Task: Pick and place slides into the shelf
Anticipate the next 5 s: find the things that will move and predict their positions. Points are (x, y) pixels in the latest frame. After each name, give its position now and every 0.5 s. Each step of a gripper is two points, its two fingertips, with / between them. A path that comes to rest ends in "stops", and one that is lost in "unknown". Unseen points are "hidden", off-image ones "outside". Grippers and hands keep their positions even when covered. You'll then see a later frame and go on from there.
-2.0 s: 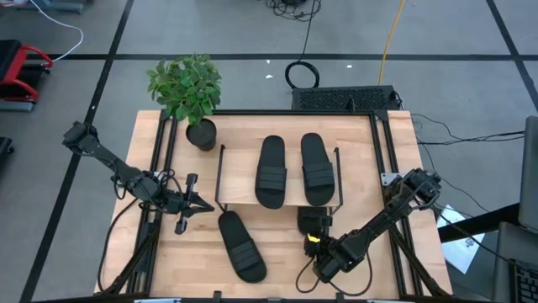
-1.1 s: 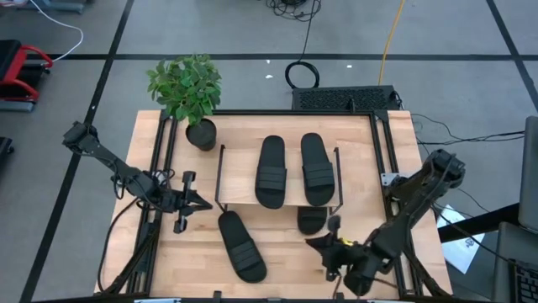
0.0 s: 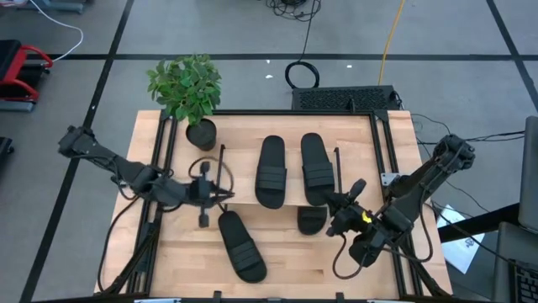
robot's left gripper: (235, 192)/(235, 194) (254, 194)/(254, 195) (255, 193)/(256, 195) (259, 195)/(259, 196) (242, 212)/(242, 212) (232, 249)/(232, 249) (238, 277)/(238, 277) (245, 271)/(244, 278) (244, 255)/(244, 272) (251, 259)/(249, 274) (264, 269)/(262, 285)
robot's right gripper: (320, 190)/(320, 190) (319, 194)/(319, 194) (320, 192)/(320, 192) (320, 193)/(320, 193) (319, 195)/(319, 195) (319, 195)/(319, 195) (318, 196)/(318, 196) stops

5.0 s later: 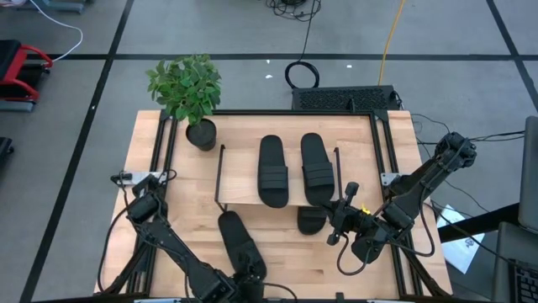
black slide sandal: (242, 247) (242, 247) (241, 245) (240, 242) (239, 239) (239, 239) (239, 239) (239, 239) (240, 239) (246, 250) (248, 256)
robot's left gripper: (264, 269)/(262, 285) (252, 258)/(253, 274) (242, 247)/(244, 261) (242, 253)/(242, 268) (242, 253)/(243, 269) (245, 249)/(245, 265) (248, 240)/(247, 257) (233, 240)/(234, 256) (237, 235)/(239, 250) (243, 250)/(244, 265) (248, 264)/(248, 270)

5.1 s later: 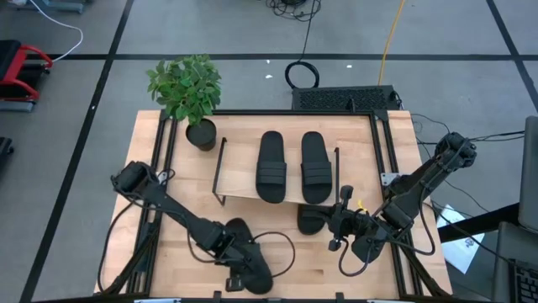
black slide sandal: (249, 257) (238, 238) (237, 241) (243, 244) (248, 243) (251, 242) (250, 249) (257, 254) (264, 257) (264, 266) (264, 240)
robot's left gripper: (247, 268)/(247, 270) (243, 258)/(243, 259) (242, 264)/(242, 264) (247, 265)/(247, 265) (257, 262)/(257, 262) (263, 261)/(263, 261) (266, 267)/(266, 267) (262, 270)/(262, 272) (243, 283)/(241, 292) (219, 300)/(219, 300) (213, 299)/(213, 300)
robot's right gripper: (313, 207)/(313, 207) (308, 219)/(308, 219) (295, 268)/(295, 268) (287, 273)/(287, 273) (279, 256)/(278, 258) (274, 244)/(273, 245) (269, 248)/(269, 249) (273, 247)/(273, 247) (287, 257)/(287, 257) (280, 265)/(280, 265) (284, 236)/(284, 236)

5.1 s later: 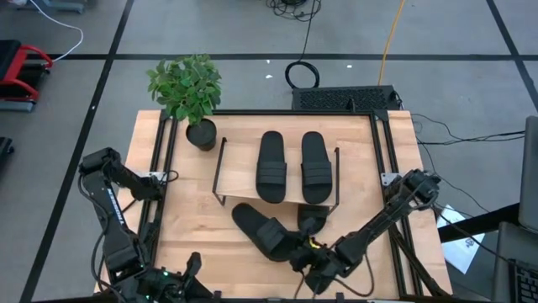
black slide sandal: (264, 233) (260, 222) (256, 213) (256, 212) (256, 210) stops
robot's left gripper: (213, 297)/(212, 299) (212, 296)/(211, 297) (210, 296)/(210, 296) (210, 296)/(209, 297) (210, 296)/(209, 297) (209, 297)/(209, 297) (237, 274)/(237, 274) (259, 253)/(259, 253) (269, 253)/(269, 253) (272, 229)/(271, 234) (269, 216)/(269, 229)
robot's right gripper: (281, 232)/(281, 232) (277, 219)/(277, 219) (276, 216)/(276, 216) (274, 206)/(274, 206) (271, 216)/(272, 212) (271, 226)/(273, 218) (282, 223)/(283, 221) (295, 219)/(295, 219) (302, 219)/(302, 219) (306, 214)/(307, 213) (306, 215)/(308, 212)

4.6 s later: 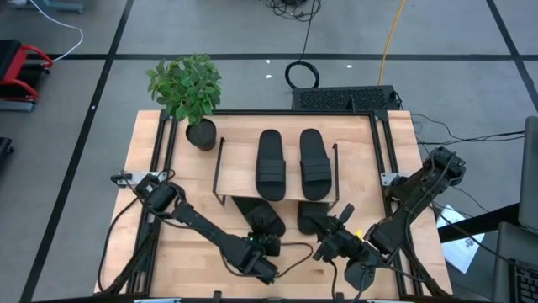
black slide sandal: (256, 207) (256, 207) (256, 206) (256, 206) (257, 198) stops
robot's left gripper: (270, 223)/(270, 231) (268, 216)/(269, 229) (263, 215)/(263, 216) (259, 226)/(259, 226) (259, 214)/(259, 214) (258, 216)/(257, 217) (257, 235)/(256, 239) (241, 261)/(241, 261) (229, 268)/(229, 268) (236, 252)/(236, 252) (249, 246)/(249, 246)
robot's right gripper: (306, 214)/(307, 213) (306, 215)/(307, 213) (306, 215)/(307, 213) (306, 215)/(307, 213) (306, 215)/(307, 213) (306, 215)/(307, 213) (305, 219)/(306, 216) (302, 236)/(303, 234) (320, 236)/(320, 236) (328, 251)/(328, 251) (315, 249)/(315, 249)

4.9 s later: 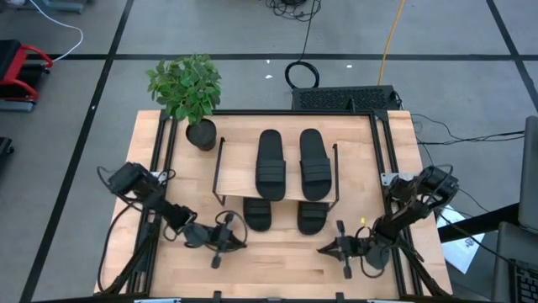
robot's left gripper: (245, 249)/(245, 249) (255, 239)/(255, 239) (257, 228)/(257, 228) (255, 228)/(255, 228) (246, 246)/(246, 246) (213, 224)/(213, 224) (207, 209)/(207, 209) (210, 191)/(210, 191) (215, 192)/(215, 192) (220, 200)/(220, 200) (220, 203)/(220, 203)
robot's right gripper: (317, 252)/(317, 252) (310, 241)/(310, 241) (307, 234)/(307, 234) (307, 236)/(307, 236) (309, 248)/(309, 248) (325, 241)/(325, 241) (331, 220)/(331, 220) (330, 212)/(330, 212) (331, 205)/(331, 205) stops

